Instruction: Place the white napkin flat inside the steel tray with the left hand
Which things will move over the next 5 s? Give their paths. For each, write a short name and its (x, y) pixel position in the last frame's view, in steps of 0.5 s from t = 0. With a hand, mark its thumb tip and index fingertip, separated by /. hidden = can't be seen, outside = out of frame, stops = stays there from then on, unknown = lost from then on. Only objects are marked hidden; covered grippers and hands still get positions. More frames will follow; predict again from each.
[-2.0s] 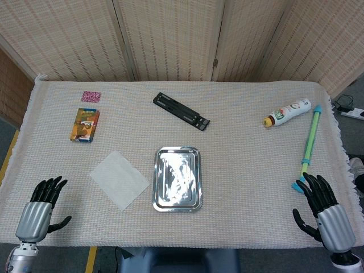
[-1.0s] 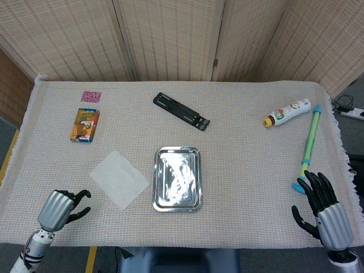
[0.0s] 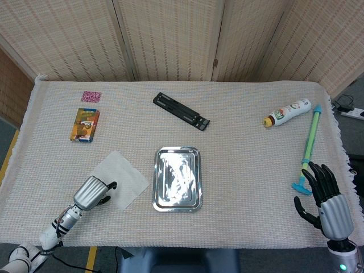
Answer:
white napkin: (119, 180) (119, 180) (119, 180) (120, 179) (119, 177) (114, 177) (135, 180) (171, 190) (180, 188) (181, 179) (177, 178)
left robot hand: (109, 197)/(114, 188) (102, 198)/(106, 189) (107, 197)/(111, 188) (110, 195)/(114, 188) (109, 191)/(113, 186) (107, 186)/(111, 180) (127, 186)/(131, 181) (164, 195)/(170, 191) (172, 193)/(180, 189) (171, 187)/(178, 182) (165, 186)/(174, 180)
right robot hand: (296, 198)/(303, 170) (295, 198)/(301, 170) (295, 197)/(301, 169) (297, 197)/(304, 169) (298, 198)/(304, 170) (300, 202)/(308, 174) (306, 207)/(318, 180) (321, 213)/(339, 186) (332, 214)/(353, 188) (336, 212)/(356, 187) (334, 211)/(355, 184)

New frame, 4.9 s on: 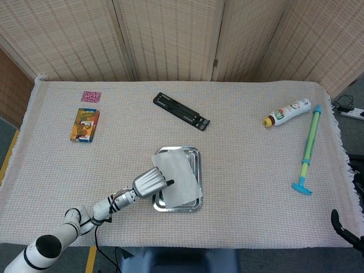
white napkin: (177, 178) (177, 180) (178, 180) (178, 180) (178, 180) (178, 180) (177, 180) (174, 176) (169, 176) (170, 178) (172, 179)
left robot hand: (166, 186)/(173, 181) (161, 187)/(178, 176) (154, 184)/(169, 172) (153, 184)/(166, 176) (161, 205)/(173, 196) (170, 208)/(182, 200) (172, 207)/(179, 202) (166, 204)/(172, 200) (159, 204)/(164, 199) (158, 205)/(168, 195) (155, 202)/(171, 185)
right robot hand: (334, 210)/(355, 184) (333, 212)/(354, 185) (329, 214)/(349, 187) (328, 212)/(346, 184) (329, 220)/(349, 192) (329, 222)/(350, 195) (330, 221)/(352, 194) (330, 221)/(351, 194) (328, 219)/(349, 192) stops

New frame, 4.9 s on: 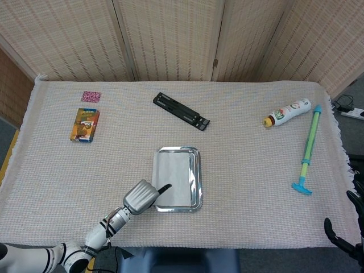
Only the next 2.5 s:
left robot hand: (155, 202)/(171, 185) (155, 201)/(170, 185) (156, 201)/(169, 184) (157, 200)/(171, 181) (143, 197)/(158, 176) (96, 188)/(109, 167)
right robot hand: (327, 219)/(348, 192) (329, 220)/(351, 193) (331, 221)/(354, 193) (331, 221)/(354, 193) (328, 219)/(349, 192) (315, 217)/(329, 189)

